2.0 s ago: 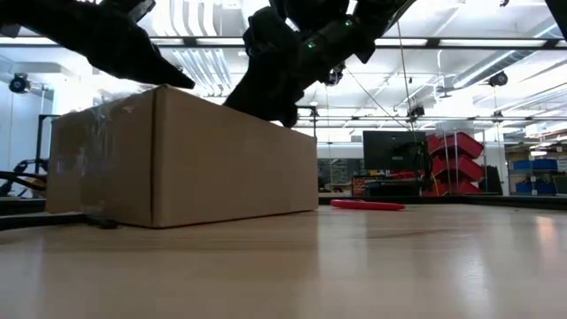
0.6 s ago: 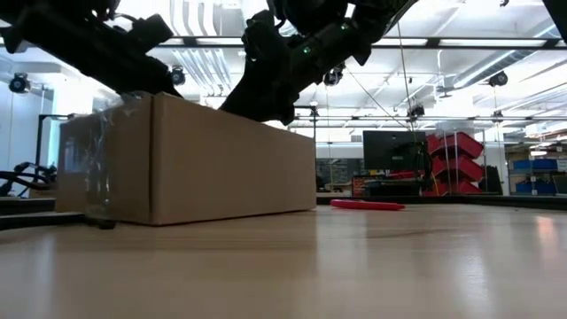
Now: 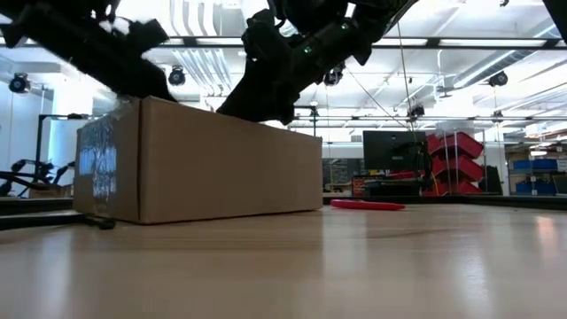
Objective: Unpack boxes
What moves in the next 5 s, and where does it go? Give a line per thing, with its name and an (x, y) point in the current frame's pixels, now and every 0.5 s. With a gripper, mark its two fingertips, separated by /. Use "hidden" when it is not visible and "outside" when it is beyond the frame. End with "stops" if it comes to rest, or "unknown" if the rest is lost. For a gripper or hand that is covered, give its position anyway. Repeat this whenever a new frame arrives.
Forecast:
robot's left gripper: (186, 113)/(194, 119) (166, 97)/(175, 92) (158, 93)/(168, 83) (170, 81)/(181, 66) (173, 77)/(184, 62) (174, 79)/(185, 61) (182, 95)/(195, 81) (190, 103)/(202, 90) (192, 139)/(206, 133) (185, 147)/(198, 146) (196, 147)/(204, 148)
robot's right gripper: (220, 116)/(226, 124) (244, 127)/(250, 126) (277, 149)/(283, 147) (275, 151)/(281, 150) (264, 129)/(269, 130) (283, 113)/(287, 115) (288, 123)/(291, 126) (294, 102)/(295, 108) (293, 125)/(296, 130) (283, 140)/(286, 145) (279, 137)/(283, 142)

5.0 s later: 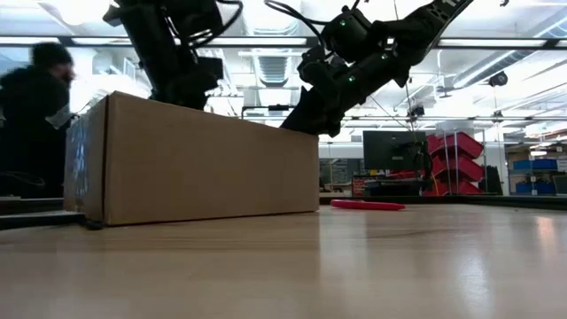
flat black plastic package: (45, 221) (44, 219) (42, 218) (41, 217) (39, 217) stops
robot's left gripper: (196, 147)/(204, 148) (185, 149)/(193, 154) (188, 150)/(188, 150) (195, 117)/(195, 117) (193, 90)/(193, 90) (197, 82)/(197, 82) (204, 78)/(204, 78) (198, 106)/(199, 107) (203, 118)/(208, 122) (202, 124)/(206, 127) (204, 127)/(210, 132)
robot's right gripper: (279, 137)/(283, 142) (280, 137)/(283, 141) (279, 137)/(283, 141) (280, 137)/(283, 142) (282, 140)/(285, 145) (278, 125)/(281, 131) (260, 81)/(263, 88) (264, 91)/(268, 97) (263, 107)/(267, 113) (260, 139)/(264, 143) (257, 137)/(262, 143)

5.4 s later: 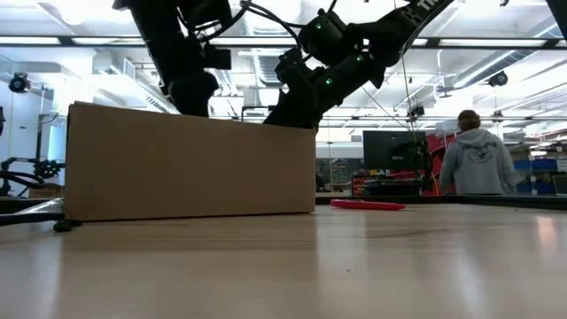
brown cardboard box: (190, 164) (189, 164) (189, 164) (206, 154) (250, 146) (268, 143) (280, 140) (285, 138) (294, 136) stops
flat black plastic package: (35, 214) (36, 216) (38, 218) (43, 225) (46, 232) (41, 234) stops
robot's left gripper: (203, 132)/(209, 138) (194, 136)/(200, 147) (192, 141)/(192, 141) (198, 97)/(198, 97) (222, 78)/(222, 78) (228, 100)/(228, 100) (223, 115)/(223, 115) (224, 115)/(224, 115) (221, 127)/(224, 117) (217, 129)/(222, 115) (218, 87)/(223, 74)
robot's right gripper: (257, 137)/(262, 143) (257, 137)/(262, 143) (257, 138)/(262, 143) (263, 143)/(266, 148) (276, 134)/(279, 137) (278, 123)/(281, 126) (273, 116)/(276, 119) (263, 104)/(268, 106) (263, 121)/(268, 123) (265, 124)/(270, 126) (266, 127)/(271, 129)

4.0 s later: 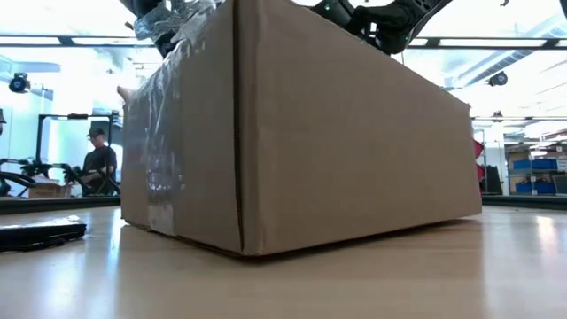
brown cardboard box: (294, 136) (296, 136) (298, 136) (299, 136) (299, 136) (299, 136) (299, 136) (295, 137) (291, 142) (287, 147) (282, 148)
robot's left gripper: (221, 127)/(224, 117) (217, 129)/(222, 115) (218, 87)/(223, 74) (228, 94)/(231, 77) (220, 120)/(227, 108) (223, 118)/(228, 103) (224, 117)/(231, 104) (220, 159)/(227, 157) (229, 150)/(231, 150) stops
robot's right gripper: (263, 121)/(268, 123) (265, 124)/(270, 126) (266, 127)/(271, 129) (267, 128)/(272, 130) (268, 129)/(273, 131) (267, 128)/(272, 130) (267, 128)/(273, 130) (267, 129)/(273, 131) (265, 110)/(267, 117) (280, 117)/(277, 128) (304, 129)/(297, 143)

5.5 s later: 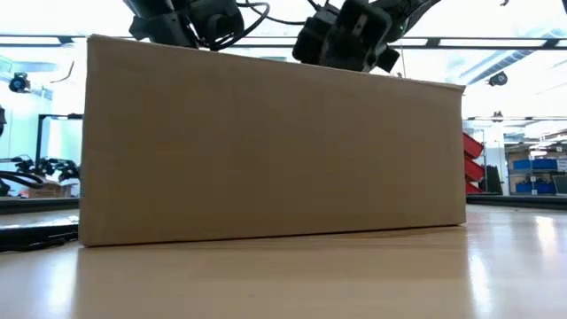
brown cardboard box: (269, 145) (276, 145) (280, 147) (279, 156) (285, 158) (290, 159) (296, 160) (299, 160) (302, 160) (308, 160) (312, 160)
robot's left gripper: (231, 151)/(231, 151) (226, 153)/(226, 153) (225, 155)/(225, 155) (224, 155)/(224, 155) (224, 156)/(224, 156) (226, 153)/(226, 153) (230, 130)/(232, 130) (229, 105)/(231, 104) (243, 116)/(244, 115) (249, 112)/(249, 110) (243, 117)/(240, 115)
robot's right gripper: (311, 74)/(299, 99) outside/(311, 32) (341, 46)/(321, 76) (330, 118)/(316, 130) (333, 149)/(322, 154) (329, 153)/(329, 154) (329, 154)/(329, 154) (329, 155)/(329, 155) (331, 151)/(331, 151) (330, 144)/(330, 144) (326, 124)/(317, 131)

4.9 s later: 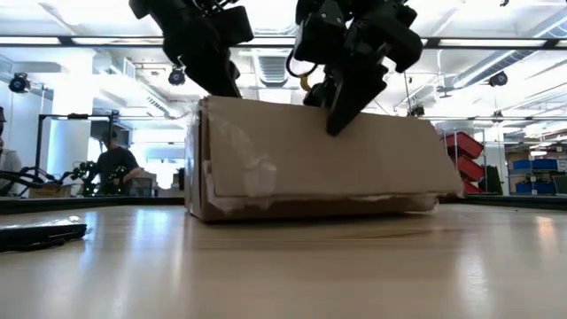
robot's left gripper: (245, 114)/(242, 112) (237, 120)/(234, 118) (225, 107)/(223, 105) (205, 125)/(202, 124) (209, 125)/(206, 124) (211, 124)/(208, 123) (212, 123)/(209, 122) (219, 118)/(216, 117) (264, 110)/(261, 115) (298, 127)/(295, 137) (310, 150)/(306, 160)
robot's right gripper: (327, 130)/(321, 135) (312, 108)/(304, 116) (304, 117)/(303, 117) (301, 133)/(305, 130) (305, 163)/(308, 155) (310, 171)/(306, 164) (318, 172)/(314, 167) (332, 166)/(329, 160) (340, 95)/(342, 93) (350, 120)/(352, 120) (360, 133)/(362, 133)

